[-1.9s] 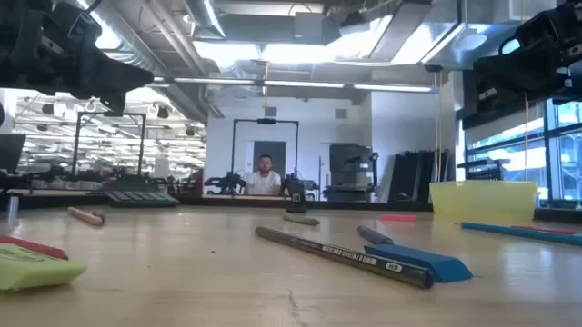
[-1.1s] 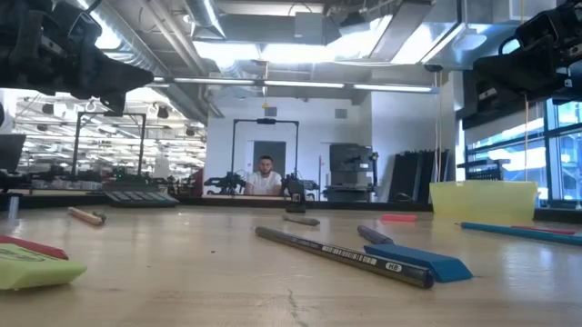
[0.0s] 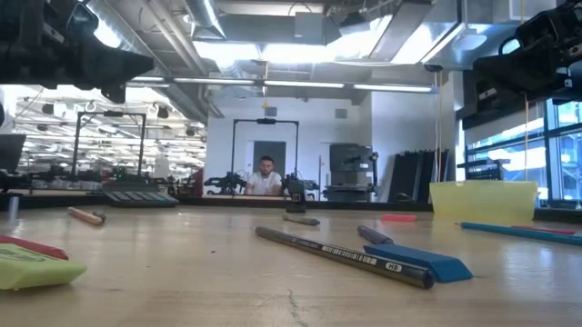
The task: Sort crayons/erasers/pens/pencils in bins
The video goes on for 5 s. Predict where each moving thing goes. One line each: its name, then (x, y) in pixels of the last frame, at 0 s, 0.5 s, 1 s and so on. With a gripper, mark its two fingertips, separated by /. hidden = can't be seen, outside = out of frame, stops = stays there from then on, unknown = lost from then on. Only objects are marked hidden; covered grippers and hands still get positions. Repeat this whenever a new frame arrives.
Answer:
robot's left gripper: (154, 65)/(154, 65) (159, 60)/(159, 60) (162, 87)/(162, 87) (164, 90)/(164, 90) (159, 89)/(159, 89) (161, 92)/(163, 91) (170, 72)/(171, 68) (165, 81)/(166, 75) (159, 82)/(160, 76) (150, 98)/(151, 93) (183, 123)/(186, 115)
robot's right gripper: (477, 65)/(474, 67) (470, 63)/(467, 64) (441, 93)/(441, 95) (443, 135)/(453, 138) (431, 118)/(439, 121) (418, 121)/(423, 127) (413, 133)/(416, 137) (407, 181)/(409, 184) (406, 177)/(408, 179) (405, 162)/(406, 165) (438, 149)/(442, 146)

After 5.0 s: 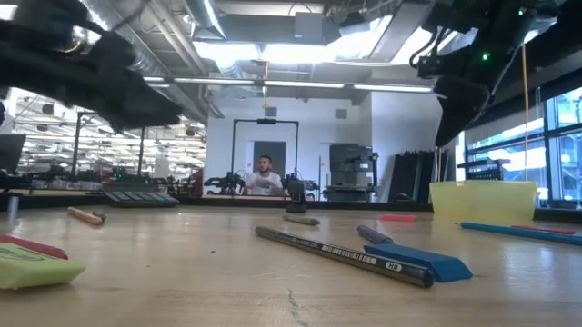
pink eraser: (398, 218) (398, 218) (398, 218) (398, 218) (398, 218) (398, 218) (387, 206) (343, 179) (274, 157) (83, 100) hidden
robot's left gripper: (183, 123)/(186, 115) (301, 144)/(304, 142) (386, 182)/(387, 183) (401, 216)/(404, 221) (387, 225)/(388, 228) (386, 225)/(386, 227) (378, 208)/(380, 210) (345, 178)/(347, 179) (274, 155)/(276, 154) (87, 105)/(81, 98) outside
robot's right gripper: (438, 149)/(442, 146) (446, 155)/(448, 153) (465, 145)/(467, 146) (471, 156)/(476, 157) (464, 158)/(472, 159) (458, 155)/(469, 157) (468, 159)/(478, 160) (452, 159)/(460, 157) (419, 168)/(426, 170) (399, 144)/(405, 150) (394, 132)/(399, 141)

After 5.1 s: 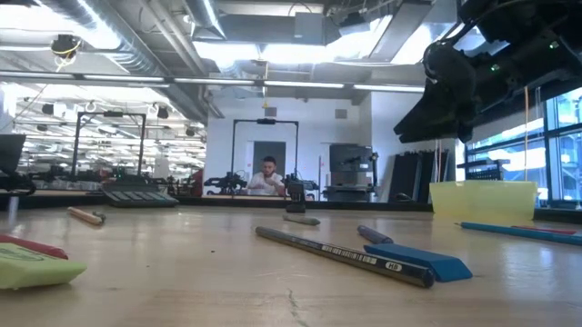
yellow-green eraser: (35, 267) (35, 267) (35, 267) (35, 267) (35, 267) (35, 267) (35, 267) (35, 267) (36, 270) (59, 269) (75, 268)
red crayon: (30, 247) (30, 247) (30, 247) (30, 247) (30, 247) (30, 247) (30, 247) (30, 247) (45, 243) (40, 226) (34, 228)
robot's left gripper: outside outside outside outside (23, 97)/outside (59, 177)/(5, 163) (48, 168)/outside (51, 200)/outside (32, 267)/outside (89, 264)/(15, 281) (87, 297)/(17, 323)
robot's right gripper: (394, 132)/(399, 141) (395, 133)/(399, 141) (397, 136)/(401, 143) (401, 144)/(405, 149) (404, 148)/(408, 151) (402, 145)/(406, 149) stops

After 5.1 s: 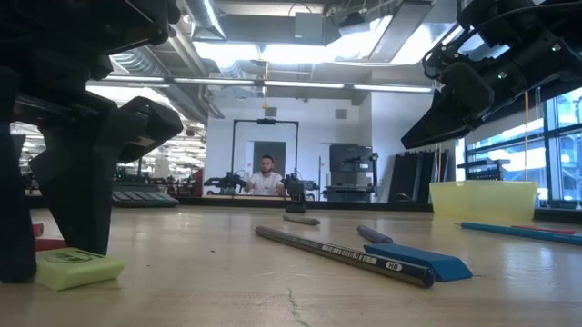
yellow-green eraser: (77, 268) (94, 207) (102, 117) hidden hidden hidden hidden hidden hidden hidden hidden
red crayon: (33, 230) hidden (58, 231) (58, 226) stops
pink pencil: (34, 244) (29, 245) (22, 245) stops
robot's left gripper: (89, 297)/(26, 320) (127, 227)/(97, 231) outside outside outside outside outside outside (266, 95)/(255, 88) (385, 163)/(373, 163) (378, 193)/(374, 196)
robot's right gripper: (402, 143)/(403, 147) (402, 143)/(403, 147) (402, 144)/(403, 147) (402, 144)/(403, 147) (402, 144)/(403, 147) (402, 144)/(403, 147) (402, 143)/(403, 147) (399, 139)/(400, 143) (399, 139)/(400, 142) (405, 144)/(404, 148) (446, 160)/(449, 162)

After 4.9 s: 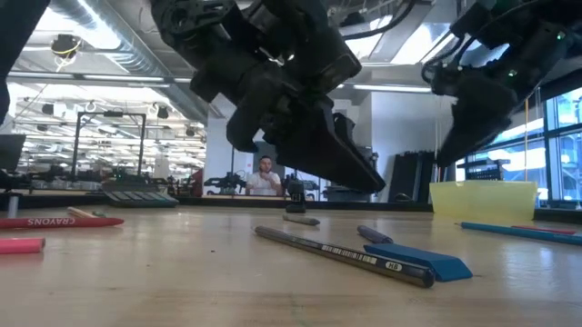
red eraser: (544, 231) (544, 231) (544, 231) (544, 231) (544, 231) (543, 228) (547, 224) (556, 227) (556, 233) stops
robot's left gripper: (382, 189)/(375, 191) (415, 141)/(412, 137) (520, 146)/(536, 146) (532, 185)/(549, 186) (528, 189)/(544, 192) (518, 224)/(534, 228) (535, 226)/(552, 229) (540, 219)/(556, 226) (544, 219)/(559, 225) (559, 209)/(574, 213) (561, 241)/outside
robot's right gripper: (439, 164)/(441, 167) (451, 133)/(454, 136) (476, 145)/(478, 144) (504, 154)/(506, 150) (502, 153)/(503, 149) (498, 152)/(499, 148) (497, 152)/(498, 148) (495, 151)/(497, 148) (487, 149)/(488, 146) stops

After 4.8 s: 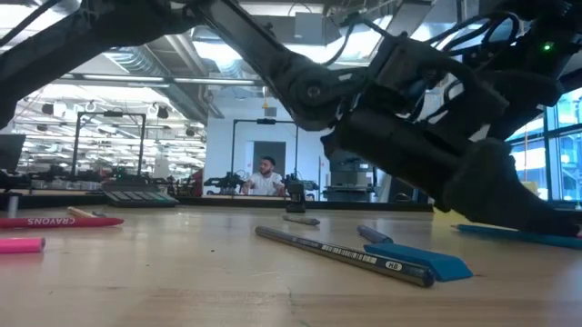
red eraser: (558, 233) hidden hidden (515, 231) (518, 231) (519, 231) (509, 230) (497, 229) (497, 229) (497, 229) (489, 228)
blue pencil: (517, 235) (519, 235) (510, 235) (503, 234) stops
robot's left gripper: (560, 231)/outside (550, 249)/(574, 252) (513, 238)/(531, 243) (491, 231)/(505, 236) (498, 234)/(515, 239) (504, 235)/(517, 240) (481, 203)/(493, 207) (480, 143)/(492, 144) (502, 214)/(518, 219) (486, 234)/(501, 240) (481, 230)/(493, 233)
robot's right gripper: (487, 149)/(488, 146) (486, 149)/(487, 146) (486, 149)/(487, 146) (485, 149)/(486, 146) (484, 149)/(486, 146) (478, 147)/(481, 146) (478, 148)/(482, 146) (468, 142)/(474, 140) (475, 146)/(479, 144) (481, 150)/(484, 149) (476, 147)/(480, 145)

